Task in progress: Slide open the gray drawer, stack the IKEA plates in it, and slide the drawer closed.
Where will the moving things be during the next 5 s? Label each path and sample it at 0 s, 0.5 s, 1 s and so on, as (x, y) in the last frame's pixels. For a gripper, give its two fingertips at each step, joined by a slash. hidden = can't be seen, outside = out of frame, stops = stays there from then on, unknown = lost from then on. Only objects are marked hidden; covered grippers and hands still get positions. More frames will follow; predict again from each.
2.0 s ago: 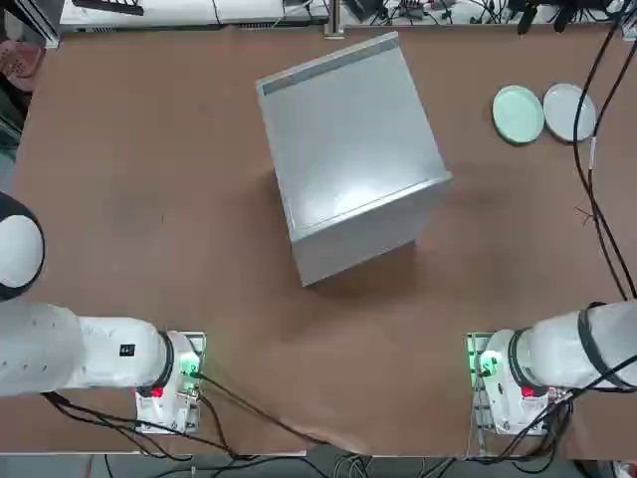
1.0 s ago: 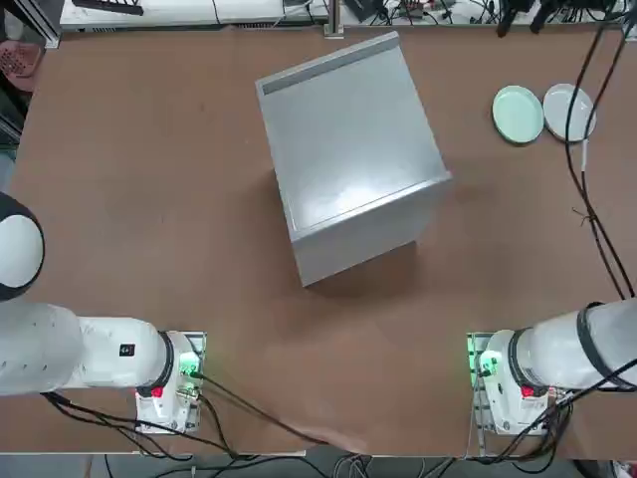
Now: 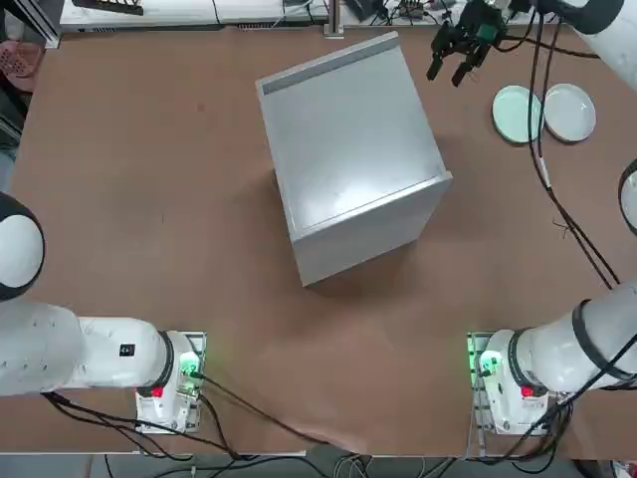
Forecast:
gray-fronted wooden drawer: hidden hidden hidden hidden hidden hidden hidden (404, 137) (415, 134) (430, 128) (442, 124)
right gripper: (430, 79)/(456, 85) (421, 97)/(445, 102) (421, 103)/(440, 110) (422, 106)/(438, 115) (422, 109)/(435, 119) (421, 109)/(433, 123) (422, 111)/(435, 124) (439, 110)/(452, 121) (457, 109)/(468, 121) (474, 107)/(484, 119) (488, 106)/(497, 118)

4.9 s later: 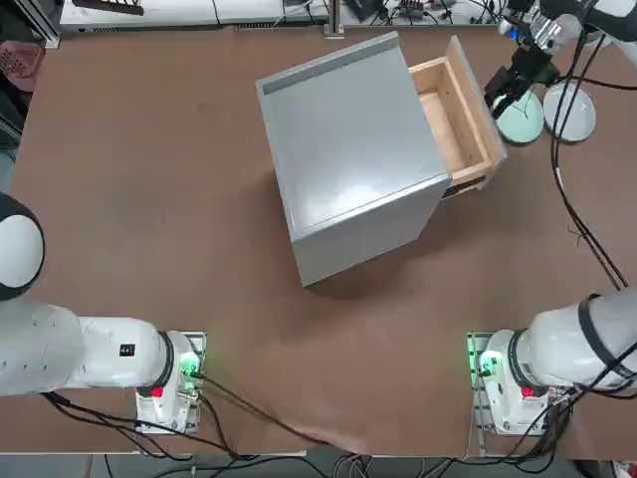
gray-fronted wooden drawer: (441, 124) (447, 122) (455, 119) stops
right gripper: (486, 106)/(495, 117) (494, 107)/(503, 118) (502, 105)/(511, 116) (510, 90)/(523, 91) (524, 81)/(542, 75) (523, 81)/(544, 79) (527, 88)/(549, 95) (531, 112)/(551, 124) (530, 128)/(548, 139) (529, 134)/(544, 144) (535, 126)/(546, 133)

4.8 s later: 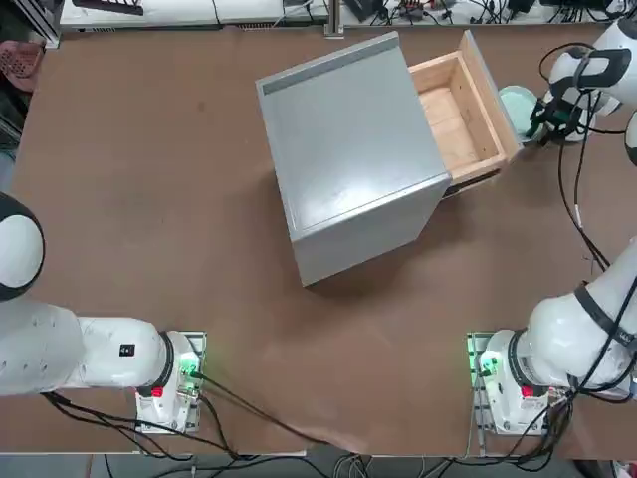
mint green plate: (518, 115) (523, 103) (527, 91) (535, 37) (509, 55) (483, 73) (464, 94) (454, 118) (436, 122) (439, 137) (438, 137)
right gripper: (529, 135)/(541, 144) (541, 116)/(550, 121) (553, 97)/(559, 99) (562, 46)/(569, 51) (538, 61)/(546, 66) (514, 77)/(522, 81) (495, 95)/(504, 99) (482, 116)/(491, 119) (463, 121)/(471, 123) (463, 107)/(490, 112) (528, 66)/(565, 64)

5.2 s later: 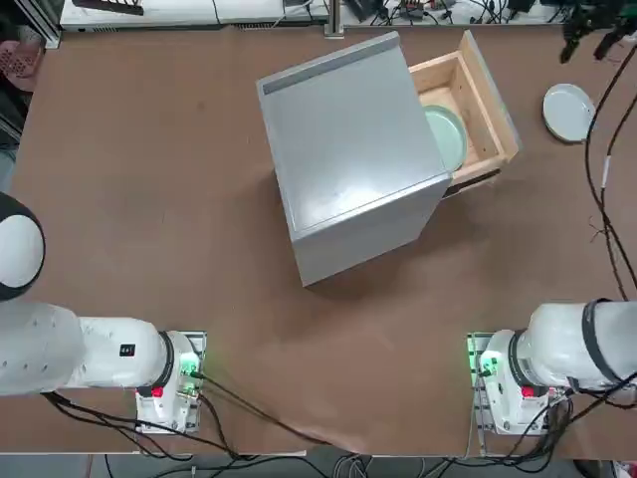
white plate: (569, 113) (569, 113) (569, 113) (569, 113) (569, 113) (571, 110) (574, 101) (598, 38) (590, 5) (527, 24) (495, 66)
right gripper: (563, 62)/(598, 58) (578, 78)/(605, 83) (586, 94)/(609, 105) (585, 110)/(604, 121) (583, 119)/(596, 131) (588, 122)/(593, 125) (597, 106)/(605, 109) (626, 40)/(633, 43) (624, 2)/(631, 5) (562, 19)/(575, 22) (528, 60)/(539, 63)

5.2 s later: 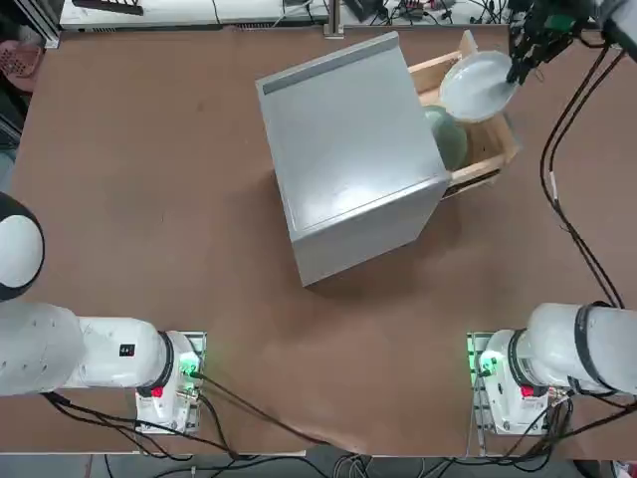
white plate: (479, 87) (464, 106) (445, 119) (438, 128) (436, 134) (435, 136) stops
right gripper: (511, 81)/(521, 84) (496, 99)/(505, 101) (472, 116)/(481, 117) (464, 126)/(474, 128) (461, 123)/(484, 125) (484, 96)/(519, 95) (514, 82)/(545, 76) (528, 80)/(555, 72) (512, 87)/(535, 82) (497, 89)/(515, 88) (492, 89)/(505, 92)

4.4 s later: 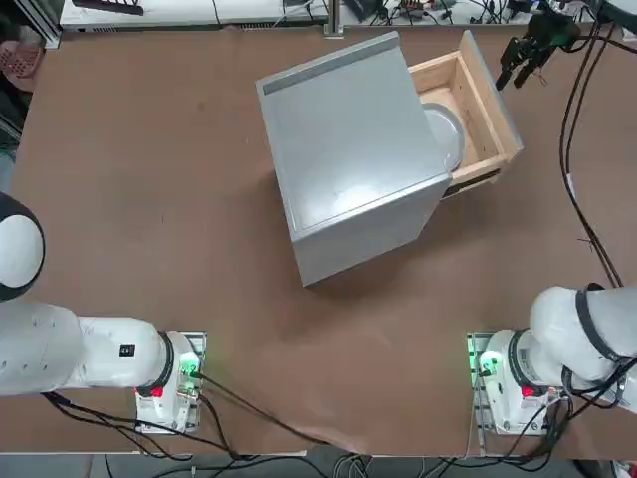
gray-fronted wooden drawer: (456, 119) (452, 121) (448, 122) (438, 125) (426, 129) (416, 133) (408, 136) (399, 139) (385, 143) hidden hidden
white plate: (435, 136) (431, 138) (428, 139) (419, 142) hidden hidden hidden hidden hidden hidden hidden
right gripper: (499, 89)/(518, 87) (493, 89)/(507, 91) (487, 89)/(497, 95) (477, 90)/(484, 98) (466, 93)/(473, 102) (455, 97)/(462, 106) (447, 101)/(455, 110) (440, 105)/(448, 116) (430, 111)/(438, 122) (425, 115)/(432, 127) (423, 114)/(431, 128)

